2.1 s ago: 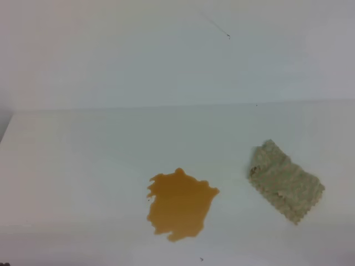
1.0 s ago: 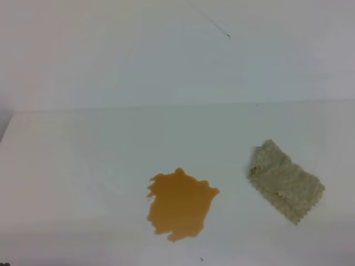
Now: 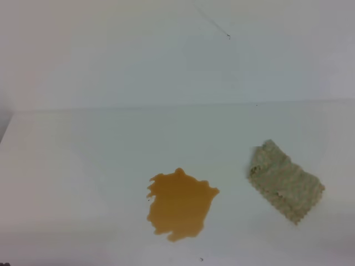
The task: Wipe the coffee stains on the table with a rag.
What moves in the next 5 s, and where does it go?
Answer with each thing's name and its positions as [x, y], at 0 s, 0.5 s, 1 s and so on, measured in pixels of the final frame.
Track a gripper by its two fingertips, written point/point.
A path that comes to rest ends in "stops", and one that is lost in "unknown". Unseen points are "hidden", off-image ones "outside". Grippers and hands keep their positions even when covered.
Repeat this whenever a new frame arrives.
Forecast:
robot's right gripper: outside outside outside outside outside outside outside outside outside [287, 164]/[306, 154] [267, 182]/[291, 169]

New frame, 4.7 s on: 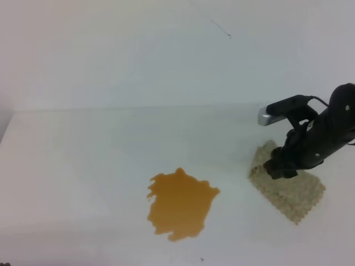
green patterned rag: [286, 182] [278, 183] [253, 186] [209, 187] [187, 185] [175, 197] [172, 202] [169, 203] [160, 214] [159, 219] [186, 201]
robot's right gripper: [272, 170]/[298, 157] [269, 190]/[285, 182] [245, 193]/[245, 193] [197, 183]/[197, 183] [177, 181]/[177, 181] [166, 195]/[166, 195] [161, 202]/[161, 202] [154, 190]/[154, 190] [143, 213]/[143, 213] [172, 216]/[172, 216] [197, 194]/[197, 194]

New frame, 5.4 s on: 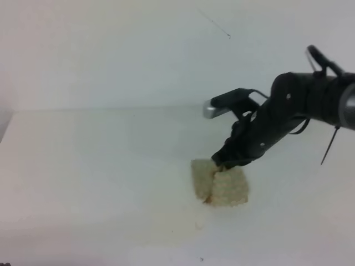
green patterned rag: [220, 183] [270, 173] [272, 186] stops
robot's right gripper: [234, 161]/[234, 161] [276, 160]/[276, 160] [270, 160]/[286, 155] [296, 100]/[315, 92] outside outside outside outside outside outside outside

